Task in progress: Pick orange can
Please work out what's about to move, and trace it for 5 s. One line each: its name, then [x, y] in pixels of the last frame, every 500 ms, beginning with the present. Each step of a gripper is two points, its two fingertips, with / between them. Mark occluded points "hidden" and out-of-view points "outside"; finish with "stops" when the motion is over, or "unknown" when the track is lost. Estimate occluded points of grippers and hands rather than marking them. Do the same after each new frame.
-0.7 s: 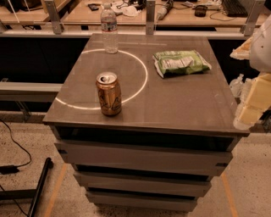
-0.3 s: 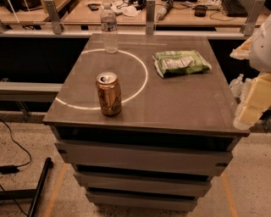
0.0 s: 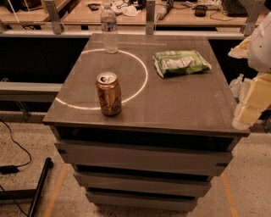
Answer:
robot gripper: [239, 126]/[230, 54] [220, 124]/[206, 54] [198, 120]/[178, 57] [174, 116]/[151, 61] [152, 114]/[127, 64] [149, 113]/[126, 63] [144, 109]/[123, 60] [135, 106]/[121, 60] [126, 102]/[119, 61] [117, 102]/[113, 64] [107, 96]/[102, 70]

